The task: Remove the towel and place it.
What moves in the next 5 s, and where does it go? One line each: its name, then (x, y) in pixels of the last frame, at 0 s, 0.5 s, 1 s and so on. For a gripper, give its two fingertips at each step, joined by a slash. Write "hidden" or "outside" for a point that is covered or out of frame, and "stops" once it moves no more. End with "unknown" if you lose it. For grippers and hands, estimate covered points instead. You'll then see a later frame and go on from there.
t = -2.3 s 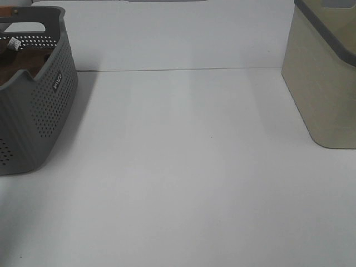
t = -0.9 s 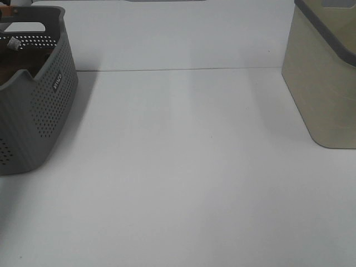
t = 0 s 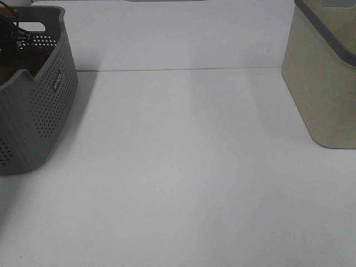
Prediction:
brown towel: (18, 62) (18, 61) (19, 46) (47, 48) (75, 50) (99, 51) (113, 48) (126, 46) (130, 44) (143, 47) (160, 49)
right gripper: outside outside outside outside outside (333, 169)/(344, 158) (276, 117)/(291, 104) (219, 64)/(238, 50) (197, 58)/(217, 43) (204, 61)/(213, 54) (222, 68)/(225, 64)

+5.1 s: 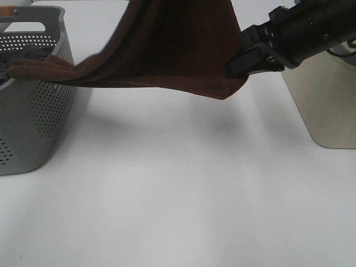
brown towel: (164, 50) (190, 37) (181, 52) (214, 72) (210, 52) (201, 35) (190, 44) (188, 69) (189, 99) (190, 129) (189, 148)
left gripper: outside outside outside outside outside outside outside outside outside (44, 128)/(51, 126) (45, 174)/(58, 173)
right gripper: (226, 70)/(228, 67) outside outside outside outside outside outside outside outside (302, 122)/(307, 125) (306, 169)/(317, 172)

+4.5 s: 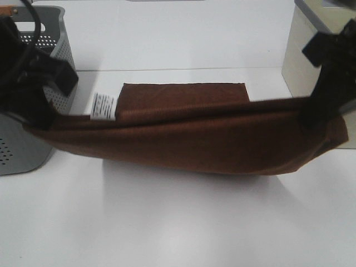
brown towel: (190, 131) (189, 150) (189, 168) (188, 184) stops
left gripper: (44, 128)/(51, 126) (45, 178)/(59, 176) (46, 227)/(66, 227) (47, 260)/(74, 260) (43, 201)/(81, 202) (58, 125)/(98, 125) (87, 89)/(119, 90) (98, 84)/(127, 85) (109, 79)/(135, 80) (114, 77)/(139, 79) (115, 82)/(138, 84)
right gripper: (302, 122)/(307, 125) (307, 172)/(317, 176) (311, 222)/(328, 226) (312, 257)/(341, 261) (297, 193)/(340, 193) (269, 96)/(300, 98) (247, 67)/(271, 68) (243, 78)/(264, 78) (239, 90)/(256, 88) (239, 93)/(248, 91) (243, 91)/(246, 90)

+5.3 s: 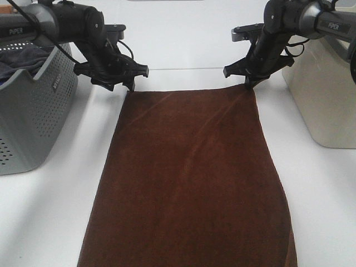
brown towel: (190, 183) (188, 182) (187, 180) (184, 172) (185, 164) (184, 170) stops
left gripper: (111, 91)/(132, 91) (120, 85)/(132, 85) (129, 80)/(133, 80) (138, 61)/(141, 60) (134, 48)/(138, 47) (129, 37)/(140, 36) (122, 21)/(144, 19) outside outside outside (3, 4)/(51, 9)
right gripper: (247, 88)/(250, 87) (247, 84)/(250, 83) (247, 80)/(250, 79) (243, 59)/(246, 59) (237, 39)/(240, 39) (233, 48)/(244, 44) (232, 34)/(265, 28) (242, 17)/(283, 13) (255, 16)/(291, 16) (253, 49)/(289, 50) (246, 137)/(284, 130)

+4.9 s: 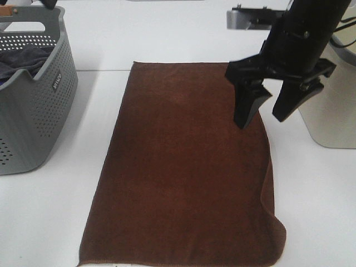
right gripper: (240, 127)/(279, 120) (285, 202)/(319, 191) outside outside outside outside outside outside outside outside outside

